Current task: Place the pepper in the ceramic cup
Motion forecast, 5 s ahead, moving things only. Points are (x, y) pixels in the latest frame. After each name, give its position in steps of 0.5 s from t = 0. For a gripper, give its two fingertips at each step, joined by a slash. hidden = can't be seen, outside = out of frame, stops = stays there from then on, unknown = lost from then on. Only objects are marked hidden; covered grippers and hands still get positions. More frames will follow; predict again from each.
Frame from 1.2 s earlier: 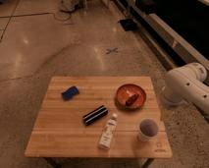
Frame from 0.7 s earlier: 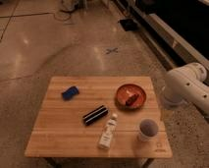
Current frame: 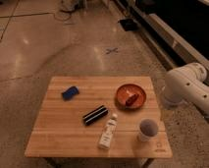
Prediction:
dark red pepper: (132, 100) (132, 100) (132, 100) (132, 100) (132, 100) (132, 100) (132, 100) (132, 100) (132, 100) (136, 100) (141, 99)
robot's right gripper: (159, 120)/(154, 101) (159, 120)/(154, 101) (155, 116)/(148, 98) (142, 106)/(133, 90) (138, 98)/(128, 85) (137, 98)/(126, 87) (137, 100)/(126, 90) (137, 102)/(127, 92) (134, 100)/(130, 96) (133, 96)/(132, 95) (138, 92)/(138, 91)

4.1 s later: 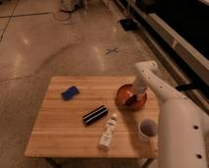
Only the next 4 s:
dark red pepper: (132, 100) (137, 100) (142, 99) (148, 98) (153, 108) (157, 117) (157, 120) (155, 122) (152, 123)
robot's right gripper: (133, 99)/(131, 97) (133, 95)/(132, 94) (141, 92)/(140, 91) (151, 95)/(150, 94) (155, 106)/(153, 105) (158, 113)/(157, 112) (161, 118)/(153, 109) (164, 125)/(149, 106) (162, 125)/(148, 106)

